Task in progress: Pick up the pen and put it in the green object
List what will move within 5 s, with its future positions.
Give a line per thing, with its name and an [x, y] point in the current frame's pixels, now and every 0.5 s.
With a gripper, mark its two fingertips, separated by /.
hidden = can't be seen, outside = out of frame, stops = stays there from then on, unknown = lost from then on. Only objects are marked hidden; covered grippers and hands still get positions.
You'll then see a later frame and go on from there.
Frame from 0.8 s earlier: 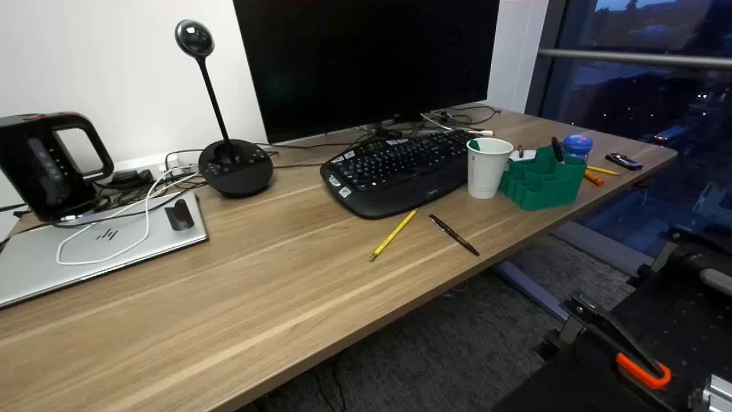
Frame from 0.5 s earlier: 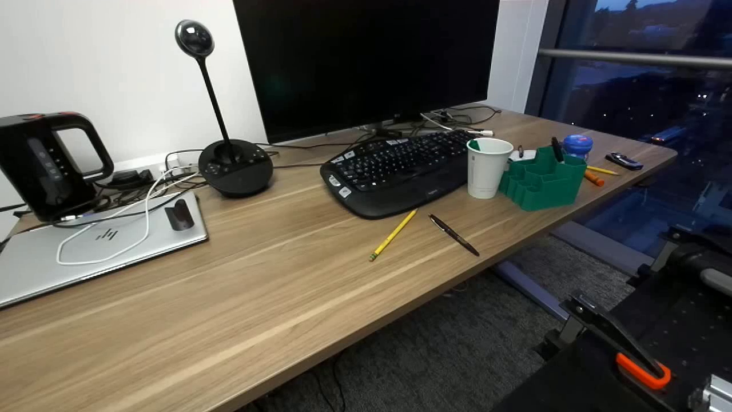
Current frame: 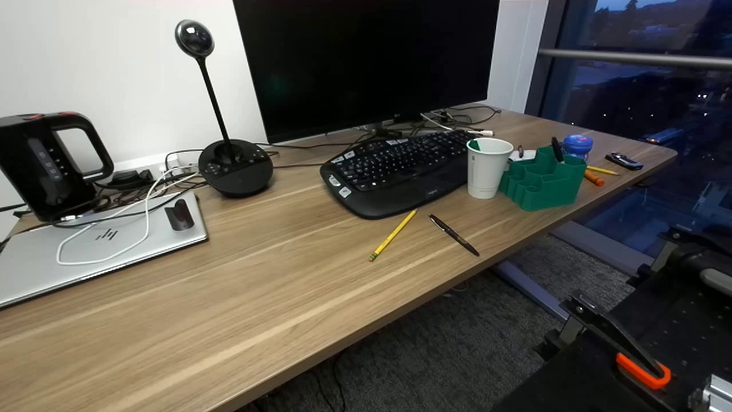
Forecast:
gripper: outside outside outside outside outside [532, 85]/[466, 89] [485, 152]/[431, 155] [499, 189]/[453, 199] [495, 217]/[451, 232] [484, 223]/[441, 238] [468, 230]/[444, 238]

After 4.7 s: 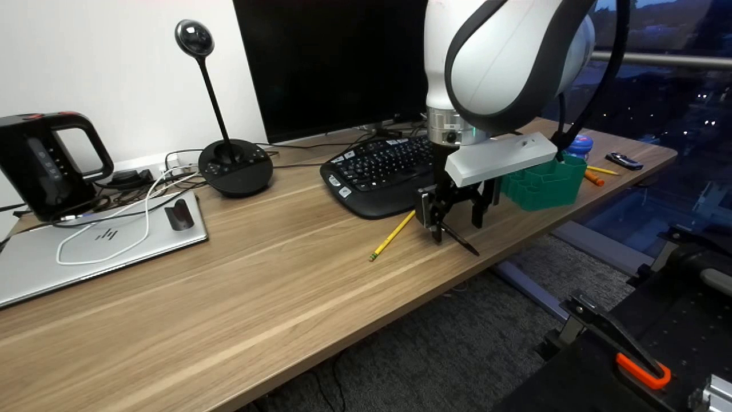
black pen: [454, 235] [455, 234] [455, 229] [461, 190] [494, 137] [527, 119] [546, 128] hidden hidden hidden hidden
green desk organizer: [542, 180] [542, 180] [542, 180] [542, 180] [542, 180] [542, 180] [541, 180] [537, 180] [530, 178] stops
gripper: [477, 224]/[440, 238] [460, 230]/[447, 234] [457, 229]/[449, 232] [459, 184]/[451, 186] [498, 133]/[490, 134] [530, 104]/[521, 105] [562, 120]/[552, 121] [561, 125]/[551, 126] [542, 132]/[532, 133] [556, 140]/[519, 143] [568, 136]/[513, 143]

